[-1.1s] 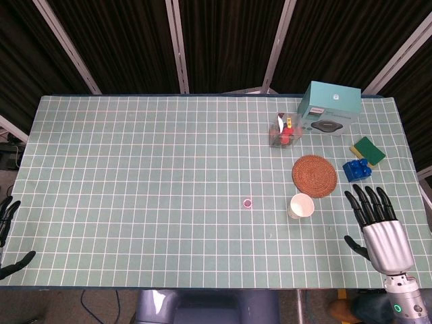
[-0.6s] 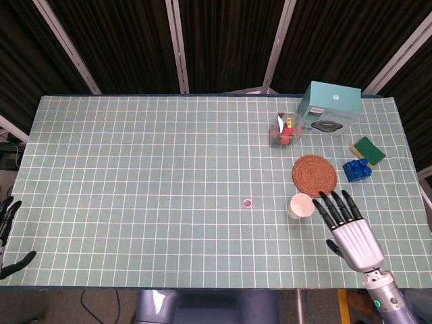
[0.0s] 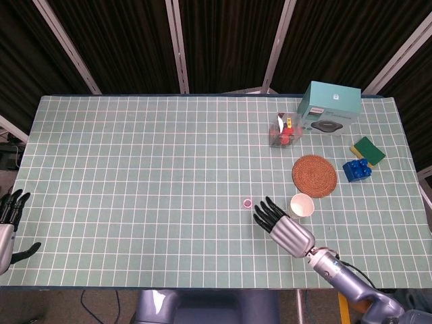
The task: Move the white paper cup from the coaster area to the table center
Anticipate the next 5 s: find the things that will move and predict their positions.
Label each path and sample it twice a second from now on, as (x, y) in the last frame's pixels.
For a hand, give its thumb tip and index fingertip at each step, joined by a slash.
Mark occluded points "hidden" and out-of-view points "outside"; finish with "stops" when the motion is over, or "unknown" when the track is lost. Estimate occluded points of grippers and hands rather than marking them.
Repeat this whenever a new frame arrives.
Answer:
white paper cup: (300, 207) (302, 206) (306, 202) (294, 199) (273, 204) (272, 210) (277, 215) (281, 216) (282, 217) (283, 217) hidden
right robot hand: (273, 231)/(254, 215) (294, 218)/(275, 201) (299, 214)/(282, 195) (291, 210)/(275, 188) (278, 213)/(262, 186) (281, 220)/(260, 188) (280, 227)/(256, 204) (275, 228)/(253, 215) (275, 227)/(252, 215) (274, 225)/(251, 209) (266, 215)/(247, 193)

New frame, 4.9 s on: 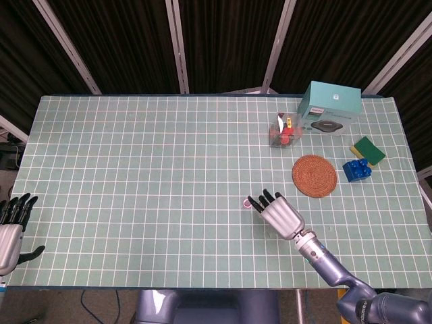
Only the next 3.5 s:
white paper cup: hidden (257, 197) (245, 192) (240, 189) (240, 194) (246, 197) (253, 200) (253, 200)
right robot hand: (269, 217)/(248, 197) (254, 207)/(243, 176) (242, 201)/(234, 170) (237, 199)/(228, 168) (238, 207)/(228, 173) (246, 211)/(236, 178) (259, 218)/(248, 182) (300, 217)/(297, 172)

